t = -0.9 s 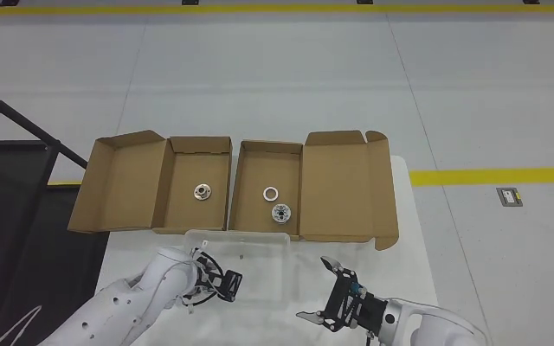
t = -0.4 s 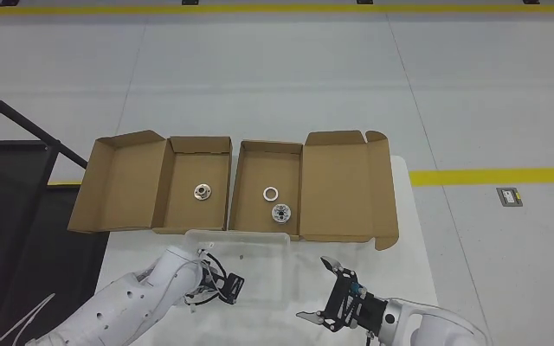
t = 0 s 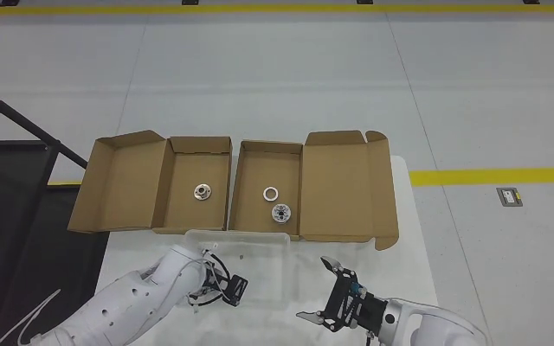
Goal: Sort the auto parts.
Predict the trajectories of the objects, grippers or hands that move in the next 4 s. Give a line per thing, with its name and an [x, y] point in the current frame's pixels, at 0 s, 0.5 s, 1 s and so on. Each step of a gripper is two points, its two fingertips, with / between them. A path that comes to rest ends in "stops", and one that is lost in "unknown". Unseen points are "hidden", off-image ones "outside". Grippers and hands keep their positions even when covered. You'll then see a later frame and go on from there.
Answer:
small metal auto part: hidden hidden [222, 240] [209, 229] [191, 201] [185, 189] stops
robot's left gripper: [217, 270]/[201, 298] [215, 280]/[211, 287] [233, 254]/[232, 262] [202, 221]/[205, 228] [187, 198]/[188, 200] [182, 192]/[183, 193] [184, 191]/[190, 197] [183, 172]/[196, 186] [193, 176]/[205, 207]

